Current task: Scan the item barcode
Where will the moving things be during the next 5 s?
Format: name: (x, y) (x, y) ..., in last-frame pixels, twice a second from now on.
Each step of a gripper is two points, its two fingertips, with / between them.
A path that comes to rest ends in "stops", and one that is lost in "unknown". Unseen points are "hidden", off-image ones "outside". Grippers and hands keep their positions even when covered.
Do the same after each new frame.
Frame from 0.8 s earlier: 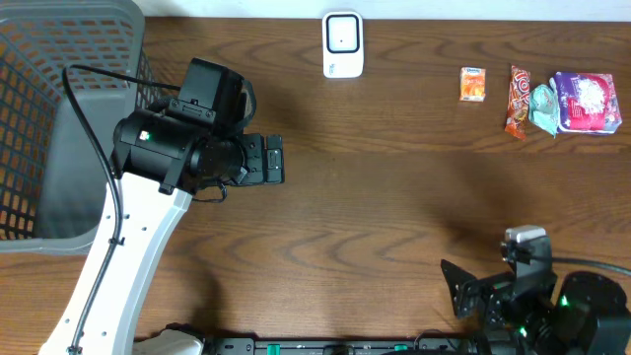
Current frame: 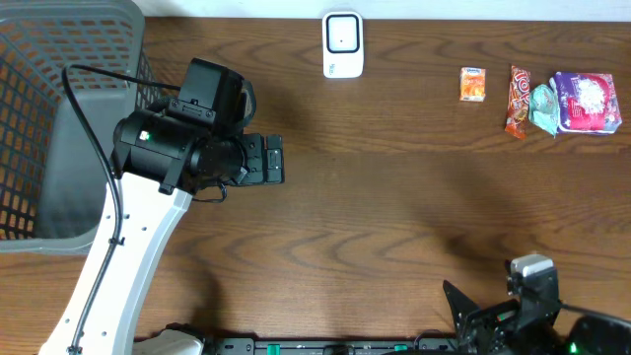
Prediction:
robot's left gripper: (226, 167)/(280, 163) (225, 167)/(280, 163) (225, 167)/(280, 163) (225, 167)/(280, 163) (225, 167)/(280, 163) (226, 167)/(280, 163) (226, 167)/(280, 163) (225, 167)/(280, 163) (225, 167)/(280, 163) (211, 161)/(268, 162) (206, 154)/(263, 160)
robot's right gripper: (446, 284)/(501, 264) (454, 258)/(514, 240) (439, 227)/(494, 213) (449, 207)/(503, 202) (451, 201)/(505, 198) stops

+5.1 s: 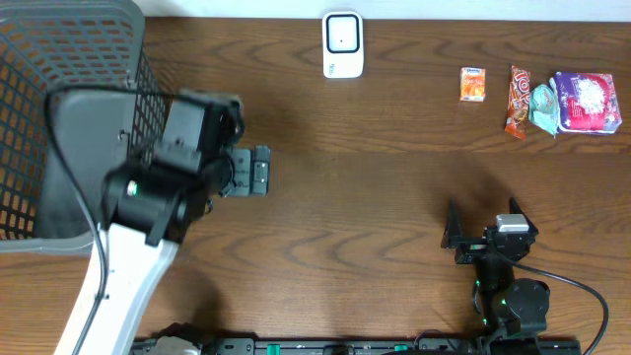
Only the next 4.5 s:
robot's left gripper: (207, 152)/(263, 159) (184, 173)/(237, 180) (168, 192)/(223, 197) (169, 192)/(223, 197) (165, 200)/(217, 202) stops

